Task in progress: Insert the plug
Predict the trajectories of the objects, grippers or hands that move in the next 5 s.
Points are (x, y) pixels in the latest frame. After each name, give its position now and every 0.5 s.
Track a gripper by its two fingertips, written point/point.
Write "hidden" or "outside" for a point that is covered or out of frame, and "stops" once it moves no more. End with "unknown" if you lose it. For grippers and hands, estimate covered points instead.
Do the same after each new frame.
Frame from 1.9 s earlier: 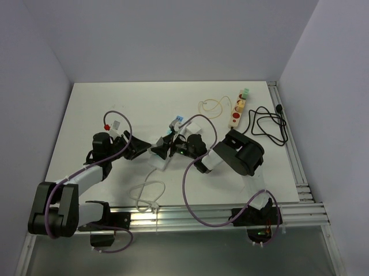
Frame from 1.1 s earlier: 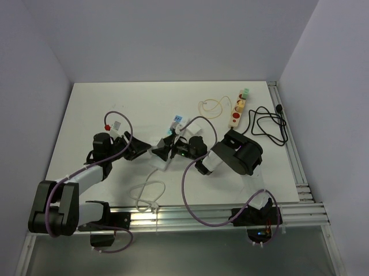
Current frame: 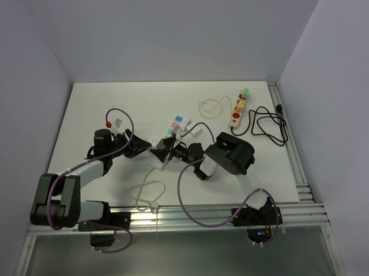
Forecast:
white power strip with coloured sockets: (170, 141) (170, 141) (171, 141) (171, 141) (171, 141) (171, 141) (172, 141) (172, 141) (173, 141) (177, 141) (182, 141)
white cube adapter: (157, 145) (157, 145) (158, 145) (159, 145) (159, 145) (160, 145) (160, 146) (161, 146) (162, 146) (167, 148) (173, 150)
flat white charger plug: (195, 130) (195, 130) (195, 130) (195, 130) (195, 130) (195, 130) (196, 130) (197, 130) (197, 130) (201, 131) (205, 132)
robot's left gripper: (146, 148)/(151, 144) (146, 147)/(151, 143) (148, 145)/(153, 142) (145, 143)/(156, 140) (147, 144)/(159, 142) (150, 147)/(160, 145) (151, 146)/(161, 145) (152, 145)/(162, 144) (152, 144)/(163, 143) (156, 143)/(168, 144) (163, 145)/(174, 145)
robot's right gripper: (152, 152)/(159, 143) (152, 151)/(160, 142) (153, 151)/(160, 142) (153, 152)/(160, 142) (152, 152)/(160, 142) (152, 152)/(160, 142) (153, 151)/(160, 142) (156, 158)/(165, 145) (164, 164)/(175, 151) (168, 147)/(181, 133) (181, 134)/(192, 127)

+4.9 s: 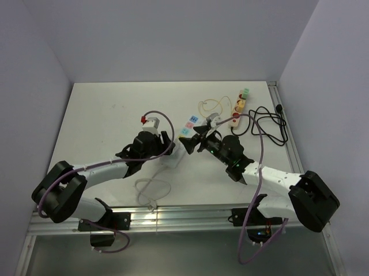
white power strip with coloured sockets: (182, 141) (184, 141) (186, 139) (185, 136) stops
white cube adapter: (173, 150) (176, 150) (179, 149) (181, 146) (182, 144) stops
robot's left gripper: (162, 144)/(174, 145) (165, 148)/(177, 149) (169, 148)/(181, 149) (171, 146)/(184, 147) (174, 143)/(187, 144) (175, 141)/(187, 142) (175, 141)/(188, 142) (176, 142)/(188, 143) (176, 142)/(188, 144) (174, 143)/(186, 144) (172, 143)/(184, 144)
robot's right gripper: (180, 137)/(193, 127) (178, 131)/(178, 131) (176, 141)/(176, 141) (179, 139)/(179, 139) (181, 133)/(181, 133) (180, 130)/(180, 130) (181, 130)/(181, 130) (182, 130)/(182, 130) (182, 129)/(182, 129) (180, 129)/(181, 128) (187, 132)/(199, 132)

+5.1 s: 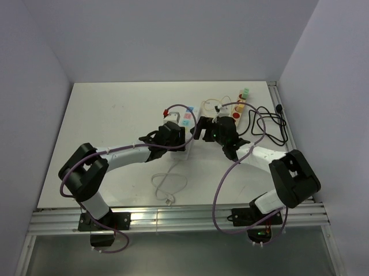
flat white charger plug: (206, 136) (206, 136) (206, 136) (206, 136) (206, 136) (199, 134) (185, 133) (182, 135) (181, 135) (179, 136) (174, 135)
robot's left gripper: (172, 143)/(184, 144) (167, 153)/(185, 156) (156, 142)/(174, 142) (151, 142)/(168, 141) (150, 141)/(167, 140) (161, 134)/(177, 132) (166, 127)/(180, 125) (173, 129)/(184, 127) (180, 129)/(184, 129) (179, 131)/(183, 130) (170, 128)/(174, 127)
robot's right gripper: (191, 130)/(206, 131) (201, 134)/(217, 136) (198, 133)/(214, 131) (200, 139)/(215, 135) (203, 139)/(214, 135) (194, 134)/(206, 129) (184, 137)/(195, 129) (181, 140)/(191, 132) (181, 142)/(191, 134) (179, 143)/(191, 133) (181, 138)/(193, 128)

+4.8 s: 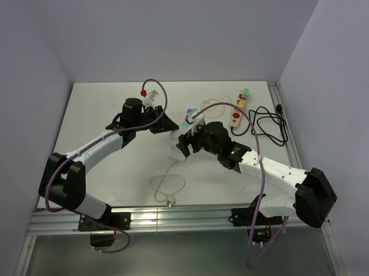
flat white charger plug: (175, 135) (171, 135) (170, 129) (171, 126) (170, 126) (170, 126) (178, 121) (189, 114) (192, 118) (199, 110) (212, 106)
robot's left gripper: (174, 127)/(178, 127) (167, 127)/(170, 127) (165, 121)/(167, 121) (166, 119)/(168, 119) (165, 119)/(167, 119) (164, 118)/(166, 118) (159, 119)/(166, 117) (157, 119)/(167, 117) (160, 123)/(172, 121) (170, 125)/(186, 125) (169, 134)/(187, 135)
robot's right gripper: (177, 144)/(190, 132) (181, 133)/(189, 128) (177, 129)/(182, 128) (172, 131)/(175, 131) (172, 128)/(173, 128) (170, 127)/(172, 127) (181, 124)/(184, 123) (192, 115)/(198, 113) (193, 123)/(197, 119) (196, 116)/(200, 111) (209, 107)/(214, 103)

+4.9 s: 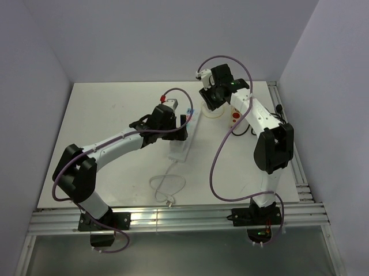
white power strip with coloured sockets: (185, 135) (185, 135) (182, 141) (182, 147) stops
white cube adapter: (177, 143) (177, 143) (172, 149) (171, 155) stops
flat white charger plug: (212, 106) (212, 106) (206, 114) (198, 124) (193, 131) (192, 133) (190, 134) stops
robot's left gripper: (169, 134)/(187, 135) (170, 138)/(185, 140) (169, 143)/(181, 146) (165, 148)/(181, 153) (158, 139)/(176, 140) (154, 141)/(171, 140) (156, 141)/(172, 140) (157, 142)/(172, 141) (159, 143)/(175, 143) (164, 153)/(180, 156) (166, 152)/(180, 157)
robot's right gripper: (209, 108)/(214, 104) (209, 107)/(214, 103) (204, 115)/(208, 111) (196, 125)/(200, 121) (191, 133)/(195, 129) (191, 139)/(195, 134) (190, 138)/(194, 133) (189, 138)/(193, 134) (187, 137)/(191, 132) (188, 138)/(191, 132) (191, 139)/(193, 134)

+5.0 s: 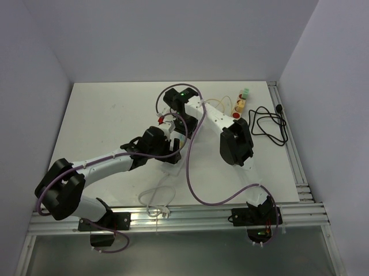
white power strip with coloured sockets: (183, 148) (183, 148) (184, 148) (184, 148) (184, 149) (185, 151) (185, 151) (187, 151) (186, 148) (171, 128) (162, 108)
white cube adapter: (172, 156) (174, 156) (175, 156) (175, 157) (176, 159) (176, 160) (176, 160) (179, 160) (179, 158) (168, 136) (159, 117)
flat white charger plug: (188, 133) hidden hidden hidden hidden hidden hidden (194, 140) (193, 135) (173, 113) (163, 95)
robot's left gripper: (166, 152)/(181, 157) (168, 154)/(181, 159) (171, 153)/(183, 158) (171, 153)/(183, 159) (173, 155)/(185, 161) (173, 156)/(184, 163) (173, 157)/(184, 163) (176, 156)/(188, 163) (174, 154)/(186, 160) (161, 136)/(174, 138) (147, 115)/(164, 115)
robot's right gripper: (191, 139)/(194, 134) (191, 138)/(193, 132) (191, 137)/(194, 131) (191, 136)/(193, 130) (192, 138)/(194, 132) (191, 140)/(193, 134) (191, 140)/(193, 135) (184, 142)/(187, 134) (177, 128)/(185, 114) (195, 104)/(211, 98) (198, 102)/(215, 98)

